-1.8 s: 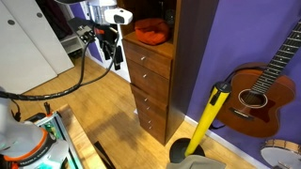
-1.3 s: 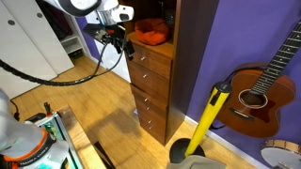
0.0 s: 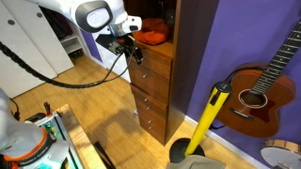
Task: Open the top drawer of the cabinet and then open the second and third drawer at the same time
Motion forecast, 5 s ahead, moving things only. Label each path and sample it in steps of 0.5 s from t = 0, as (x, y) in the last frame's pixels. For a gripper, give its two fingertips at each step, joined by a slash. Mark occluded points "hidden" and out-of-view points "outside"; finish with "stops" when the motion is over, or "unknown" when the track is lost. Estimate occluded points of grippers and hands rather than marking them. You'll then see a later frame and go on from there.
gripper: (140, 64)/(129, 58) (140, 63)/(130, 58) (143, 64)/(133, 58) (143, 63)/(137, 60) (142, 62)/(140, 61) (142, 63)/(140, 62) (140, 72)/(138, 71) (142, 69)/(135, 65) (143, 69)/(132, 63) (145, 65)/(137, 60) (143, 62)/(141, 60)

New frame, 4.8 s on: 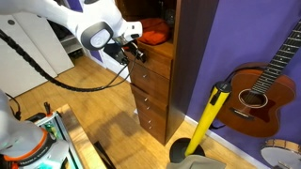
wooden drawer with light interior: (147, 58) (147, 58) (146, 59) (144, 61) (142, 63) (140, 65) (139, 65) stops
gripper: (144, 62)/(139, 59) (144, 62)/(142, 61) (142, 63)/(141, 62) (137, 66)/(135, 65) (133, 69)/(131, 68) (129, 72)/(127, 71) (128, 73)/(126, 72) (131, 78)/(123, 73) (135, 75)/(124, 68) (149, 77)/(139, 68) (165, 100)/(157, 84)

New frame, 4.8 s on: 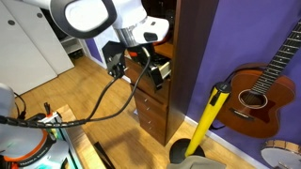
gripper: (161, 90)/(151, 77) (166, 113)/(160, 94) (159, 126)/(156, 106) (157, 121)/(154, 102) (161, 117)/(157, 98) (165, 112)/(161, 95) (170, 106)/(166, 89) (170, 102)/(167, 84) (168, 99)/(166, 83) (168, 98)/(167, 82) (167, 96)/(168, 80)

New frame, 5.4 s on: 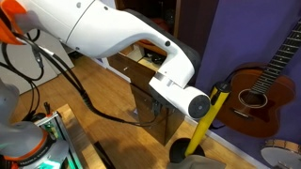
deep wooden drawer: (148, 79) (148, 79) (147, 80) (145, 82) (143, 85) stops
shallow wooden drawer: (148, 99) (148, 99) (147, 100) (145, 103) (143, 105) stops
gripper: (166, 95)/(167, 79) (166, 95)/(167, 80) (166, 98)/(166, 81) (163, 101)/(163, 84) (160, 103)/(159, 86) (163, 107)/(163, 90) (167, 122)/(170, 105) (163, 115)/(169, 100) (157, 112)/(164, 98) (153, 112)/(160, 98) (151, 114)/(158, 100)

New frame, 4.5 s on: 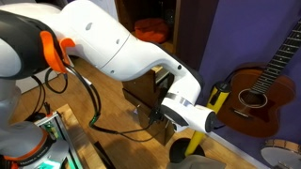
gripper: (153, 112)/(160, 98) (151, 114)/(158, 100) (150, 116)/(156, 101) (148, 119)/(154, 104) (154, 122)/(159, 107) (162, 120)/(166, 102) (162, 118)/(162, 97) (152, 109)/(149, 86) (137, 101)/(134, 77) (131, 105)/(130, 78) (127, 106)/(126, 79)

